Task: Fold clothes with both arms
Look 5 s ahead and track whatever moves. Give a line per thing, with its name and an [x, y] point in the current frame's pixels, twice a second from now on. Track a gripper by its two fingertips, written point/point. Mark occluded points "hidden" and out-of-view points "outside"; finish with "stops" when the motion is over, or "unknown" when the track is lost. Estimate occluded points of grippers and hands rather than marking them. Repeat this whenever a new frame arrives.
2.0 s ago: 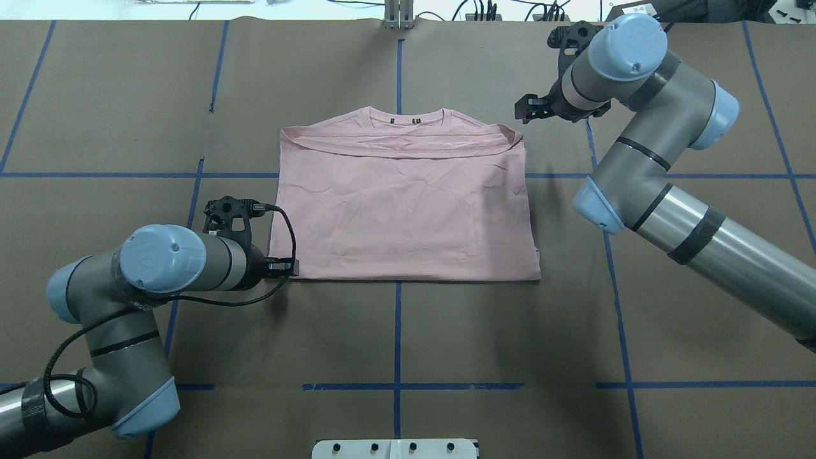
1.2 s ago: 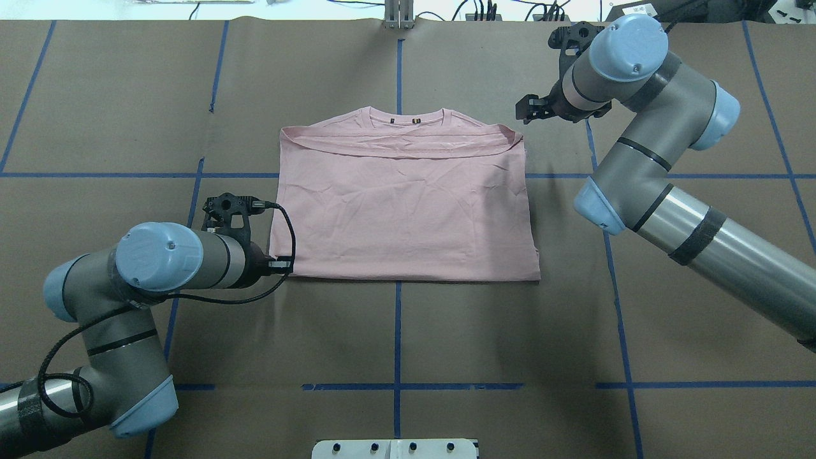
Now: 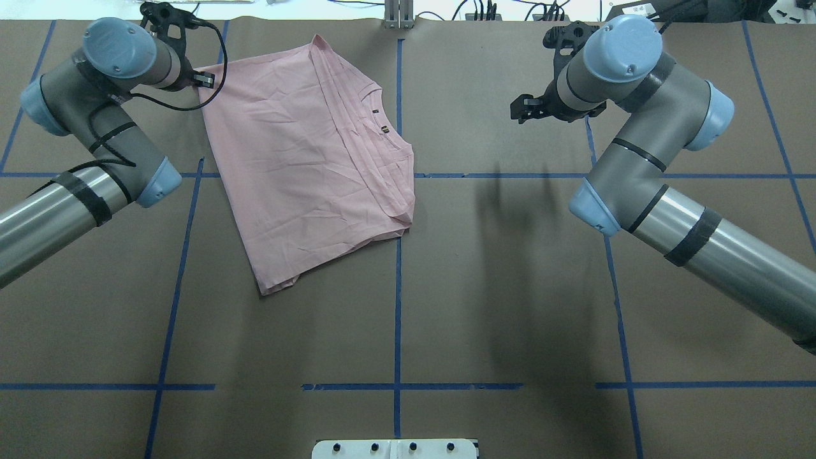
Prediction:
pink T-shirt: [303, 157] [290, 149] [286, 148] [286, 148] [286, 148] [286, 148] [286, 148] [287, 149] [291, 151] [310, 169] [338, 197]
robot's left gripper: [195, 82]/[196, 82] [176, 62]/[189, 66] [151, 55]/[193, 69] [151, 54]/[193, 68] [151, 55]/[194, 69] [154, 57]/[196, 70] [153, 58]/[196, 71] [153, 58]/[196, 71] [154, 58]/[196, 71] [158, 56]/[200, 69] [162, 56]/[204, 69]
robot's right gripper: [521, 120]/[566, 119] [492, 127]/[535, 130] [421, 135]/[458, 144] [372, 151]/[403, 162] [367, 170]/[391, 177] [374, 176]/[394, 180] [374, 181]/[394, 186] [383, 186]/[384, 187] [391, 189]/[392, 189] [439, 225]/[440, 226] [454, 290]/[456, 290]

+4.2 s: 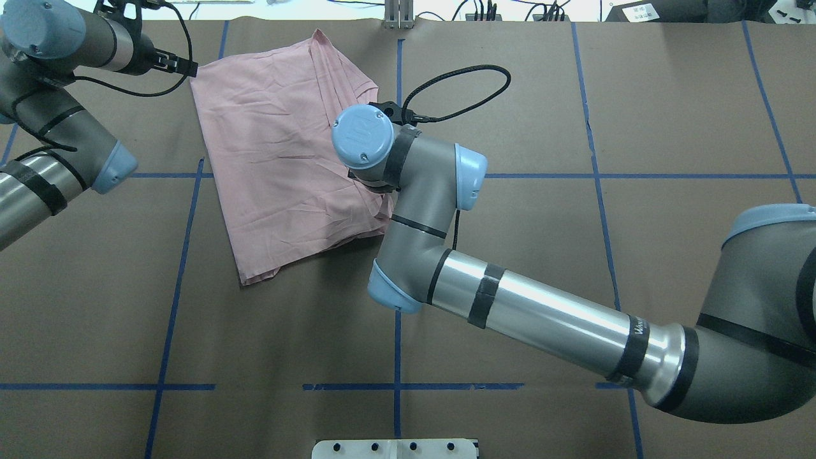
pink T-shirt: [293, 153] [322, 181] [351, 209] [380, 237] stops
robot's left gripper: [156, 57]/[198, 70] [159, 56]/[201, 69] [171, 62]/[213, 73] [230, 149]/[273, 151] [273, 273]/[317, 268] [284, 329]/[322, 323] [283, 349]/[319, 343] [284, 354]/[317, 349] [282, 355]/[315, 350] [286, 355]/[311, 351] [301, 354]/[302, 353]
robot's right gripper: [411, 197]/[413, 197] [451, 257]/[452, 257] [453, 301]/[455, 301] [456, 304]/[457, 305] stops

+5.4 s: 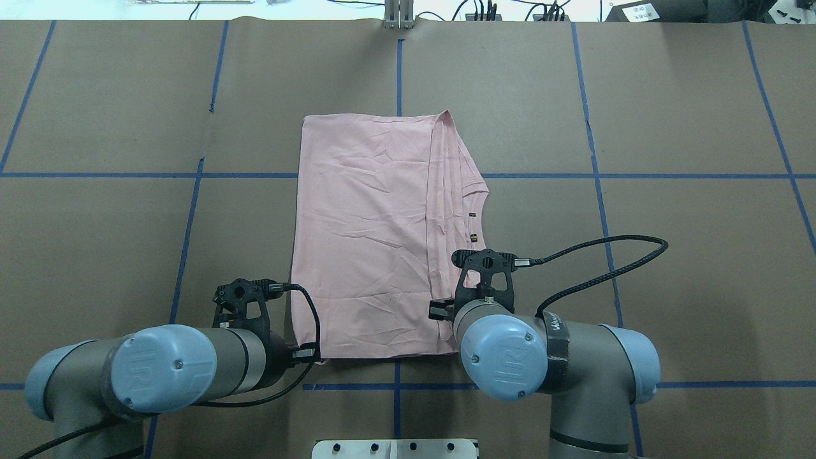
pink T-shirt: [384, 238] [383, 255] [383, 271] [379, 254] [376, 234] [377, 229] stops
robot's left gripper: [304, 355]/[305, 354] [293, 373]/[294, 373] [299, 361]/[300, 361] [297, 276]/[298, 276] [291, 208]/[292, 208] [277, 143]/[287, 144] [246, 120]/[289, 127] [230, 124]/[274, 133] [137, 116]/[181, 135] [9, 108]/[51, 136] outside
robot's right gripper: [465, 303]/[466, 303] [484, 317]/[486, 317] [475, 327]/[477, 327] [464, 279]/[466, 280] [454, 232]/[456, 232] [441, 171]/[451, 172] [438, 131]/[481, 132] [464, 122]/[510, 122] [585, 106]/[631, 96] [724, 119]/[769, 105] [814, 157]/outside

